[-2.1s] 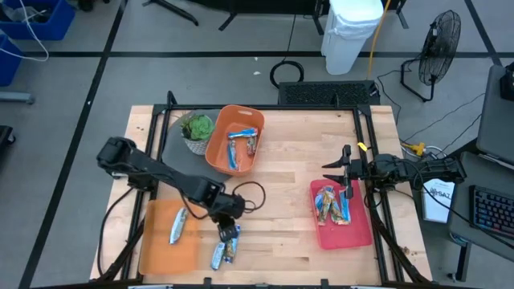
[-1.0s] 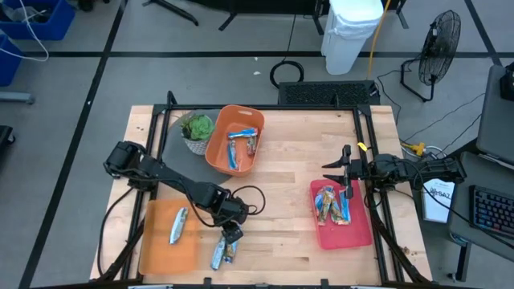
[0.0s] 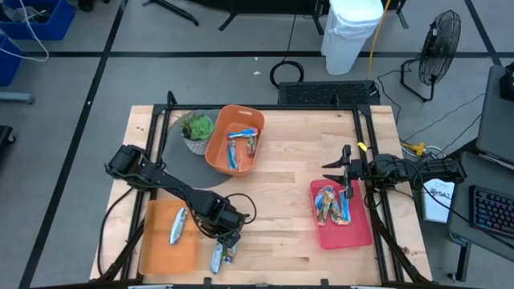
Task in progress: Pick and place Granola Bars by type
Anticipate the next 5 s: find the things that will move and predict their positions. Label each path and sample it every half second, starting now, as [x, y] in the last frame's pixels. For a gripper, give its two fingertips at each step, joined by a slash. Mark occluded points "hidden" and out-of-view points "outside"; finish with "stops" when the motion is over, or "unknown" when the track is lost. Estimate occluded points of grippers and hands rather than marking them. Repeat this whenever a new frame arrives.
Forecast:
silver and blue granola bar: [217, 258] [217, 257] [217, 256] [217, 256] [215, 210] [183, 218] [164, 229] [175, 236] [187, 237] [186, 231] [186, 226]
robot's left gripper: [215, 235]/[223, 242] [213, 237]/[222, 243] [219, 241]/[223, 243] [230, 235]/[230, 235] [230, 194]/[230, 194] [183, 211]/[183, 211] [165, 209]/[166, 209] [182, 218]/[183, 219] [184, 222]/[184, 222] [167, 221]/[167, 221] [166, 219]/[170, 221]

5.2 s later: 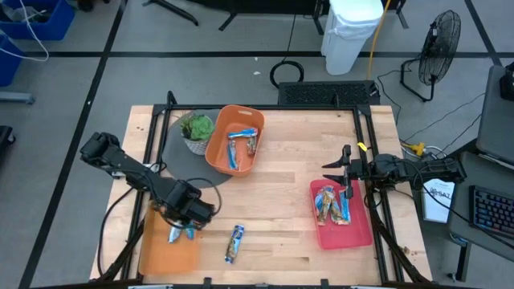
blue printed granola bar: [234, 244] [234, 244] [234, 244] [235, 244] [236, 246] [237, 246] [229, 216] [211, 201] [197, 212] [184, 223] [171, 232]
robot's left gripper: [175, 219]/[180, 222] [238, 227]/[241, 232] [239, 234]/[242, 237] [235, 231]/[242, 238] [235, 233]/[241, 239] [239, 238]/[239, 238] [233, 212]/[233, 212] [214, 189]/[214, 189] [217, 186]/[217, 186] [188, 198]/[188, 198] [166, 225]/[166, 225]

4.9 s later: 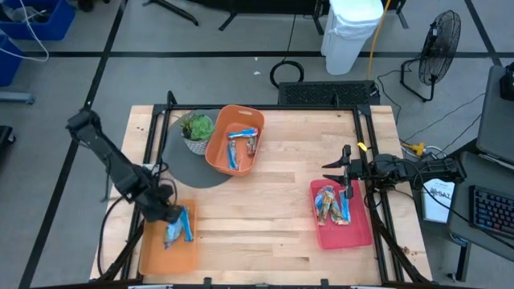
robot's left gripper: [172, 222]/[172, 222] [163, 228]/[165, 228] [195, 185]/[196, 187] [215, 166]/[216, 168] [209, 157]/[210, 159] [203, 157]/[203, 159] stops

